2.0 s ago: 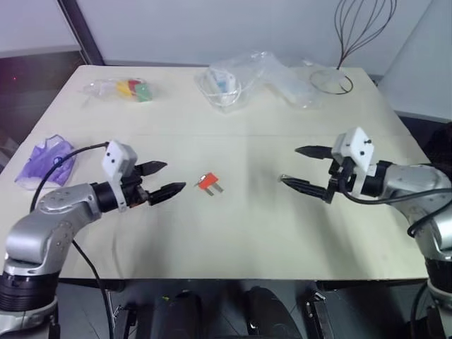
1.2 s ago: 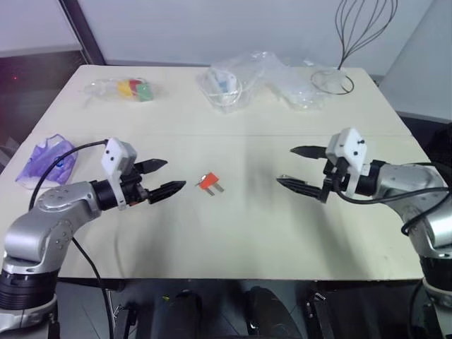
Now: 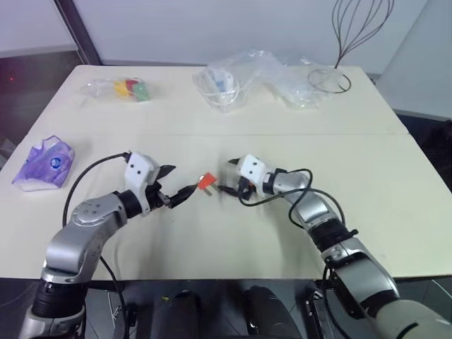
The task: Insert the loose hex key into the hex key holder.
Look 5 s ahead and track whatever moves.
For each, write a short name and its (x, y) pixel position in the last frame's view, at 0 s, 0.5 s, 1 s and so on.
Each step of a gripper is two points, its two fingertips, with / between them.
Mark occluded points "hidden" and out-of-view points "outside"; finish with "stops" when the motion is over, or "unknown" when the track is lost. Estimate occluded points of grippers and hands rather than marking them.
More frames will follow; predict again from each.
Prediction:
orange hex key holder: (207, 182) (202, 184) (202, 184) (200, 185) (196, 185) (194, 186) (192, 184) (207, 156) (215, 145) (215, 142) (216, 138)
left gripper: (176, 167)/(197, 185) (174, 168)/(196, 187) (174, 167)/(195, 186) (174, 166)/(195, 185) (173, 166)/(195, 185) (172, 165)/(195, 184) (172, 165)/(195, 183) (177, 152)/(200, 169) (192, 144)/(212, 161) (206, 132)/(222, 149) (213, 132)/(223, 141)
right gripper: (227, 162)/(217, 186) (214, 165)/(206, 190) (214, 166)/(207, 190) (214, 166)/(206, 191) (206, 168)/(199, 192) (203, 170)/(196, 191) (197, 177)/(196, 189) (215, 149)/(212, 163) (225, 136)/(222, 151) (225, 132)/(224, 148) (225, 126)/(226, 144)

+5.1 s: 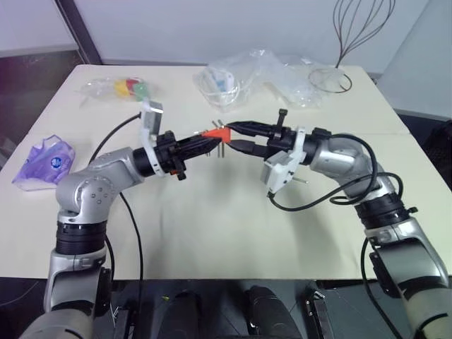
orange hex key holder: (217, 137) (218, 139) (218, 143) (215, 131) (210, 121) (210, 121) (212, 114) (214, 107) (216, 105) (218, 103) (219, 101)
metal L-shaped hex key: (291, 178) (291, 178) (291, 178) (291, 178) (291, 178) (290, 176) (276, 119) (260, 62) (248, 59) (235, 57) (228, 57)
left gripper: (214, 133)/(222, 140) (215, 135)/(224, 141) (216, 141)/(224, 146) (213, 129)/(221, 135) (209, 120)/(217, 125) (208, 119)/(216, 124) (210, 112)/(218, 117) (213, 105)/(221, 110) (215, 103)/(222, 108) (216, 101)/(224, 106) (217, 99)/(225, 104)
right gripper: (225, 125)/(227, 143) (230, 125)/(231, 150) (235, 126)/(237, 164) (284, 145)/(275, 174) (296, 162)/(282, 183) (287, 166)/(278, 174) (274, 107)/(271, 109) (264, 44)/(260, 46) (251, 40)/(247, 43) (239, 36)/(234, 39) (231, 35)/(227, 38)

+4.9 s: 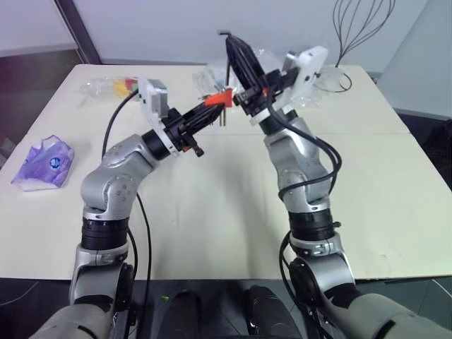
orange hex key holder: (219, 101) (218, 100) (218, 100) (218, 100) (218, 100) (218, 100) (218, 100) (229, 118) (244, 158) (244, 181) (244, 185)
metal L-shaped hex key: (227, 57) (228, 58) (229, 60) (230, 61) (230, 61) (229, 66) (229, 93) (238, 121) (252, 160) (252, 183) (251, 186)
left gripper: (218, 100)/(225, 105) (217, 99)/(225, 104) (217, 99)/(225, 104) (217, 99)/(225, 104) (217, 99)/(225, 104) (217, 99)/(225, 103) (217, 99)/(225, 103) (226, 116)/(234, 120) (242, 156)/(248, 159) (235, 175)/(243, 178) (215, 169)/(228, 174)
right gripper: (231, 35)/(227, 38) (232, 37)/(228, 39) (233, 38)/(228, 41) (233, 39)/(229, 42) (233, 39)/(229, 42) (232, 44)/(227, 47) (244, 43)/(217, 52) (273, 49)/(235, 60) (301, 73)/(266, 82) (301, 87)/(267, 97) (297, 100)/(265, 113)

